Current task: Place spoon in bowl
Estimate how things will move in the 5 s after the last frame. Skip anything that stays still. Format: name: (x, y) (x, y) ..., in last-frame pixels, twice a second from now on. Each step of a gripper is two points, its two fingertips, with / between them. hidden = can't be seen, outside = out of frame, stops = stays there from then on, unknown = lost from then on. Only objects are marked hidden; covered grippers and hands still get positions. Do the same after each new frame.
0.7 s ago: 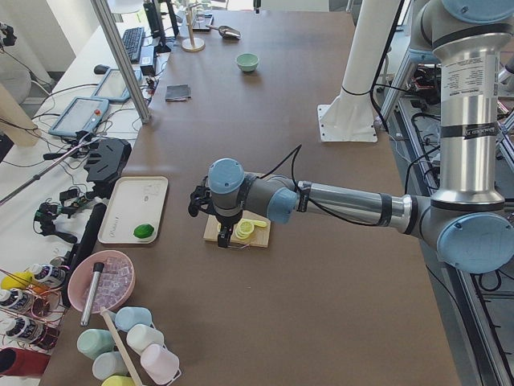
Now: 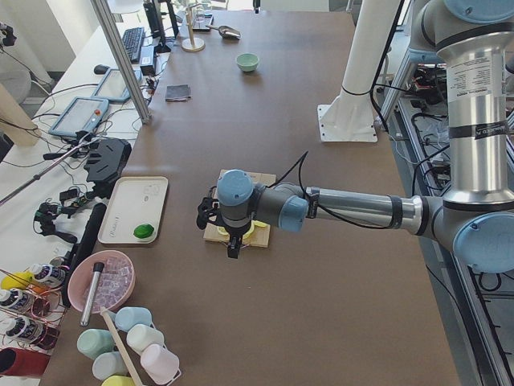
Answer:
white spoon: hidden hidden hidden hidden hidden hidden (244, 186) (244, 186) (244, 186) (244, 186) (244, 171)
green bowl: (247, 62) (247, 62) (247, 62) (247, 62) (247, 62) (247, 62) (247, 62) (247, 62) (245, 65) (241, 69) (245, 85)
left gripper: (232, 258)/(234, 253) (230, 259)/(232, 254) (228, 259)/(230, 254) (224, 256)/(226, 251) (218, 244)/(220, 239) (213, 230)/(215, 225) (219, 200)/(220, 196) (225, 188)/(226, 184) (228, 187)/(229, 184) (231, 189)/(232, 186) (234, 175)/(235, 172)
right gripper: (257, 14)/(257, 11) (255, 13)/(255, 11) (253, 13)/(253, 11) (249, 15)/(250, 12) (243, 22)/(243, 19) (237, 31)/(238, 28) (238, 55)/(238, 52) (239, 61)/(239, 58) (239, 62)/(239, 60) (239, 64)/(239, 62) (244, 75)/(244, 72)

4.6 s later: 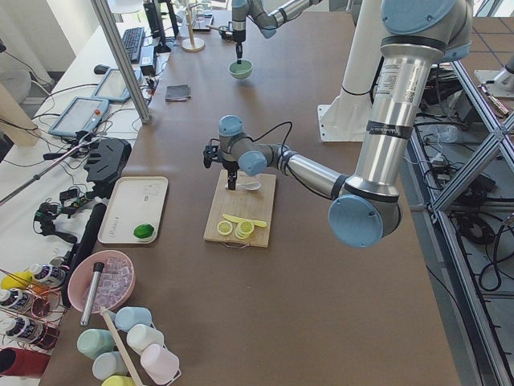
white spoon: (244, 186) (244, 168) (244, 150) (244, 132) hidden hidden hidden (252, 125) stops
green bowl: (240, 70) (246, 88) (253, 107) (259, 125) hidden hidden hidden (259, 125) stops
left gripper: (231, 190)/(232, 187) (235, 172)/(236, 168) (238, 154)/(239, 150) (242, 136)/(243, 133) (242, 142)/(243, 139) (243, 148)/(243, 145) (237, 183)/(238, 179) (231, 222)/(232, 218) (229, 238)/(231, 233) (230, 244)/(231, 239) (230, 250)/(232, 245)
right gripper: (239, 64)/(239, 62) (245, 77)/(245, 74) (251, 90)/(251, 87) (256, 101)/(256, 98) (251, 74)/(251, 70) (246, 46)/(246, 42) (245, 33)/(245, 30) (245, 22)/(246, 20) stops

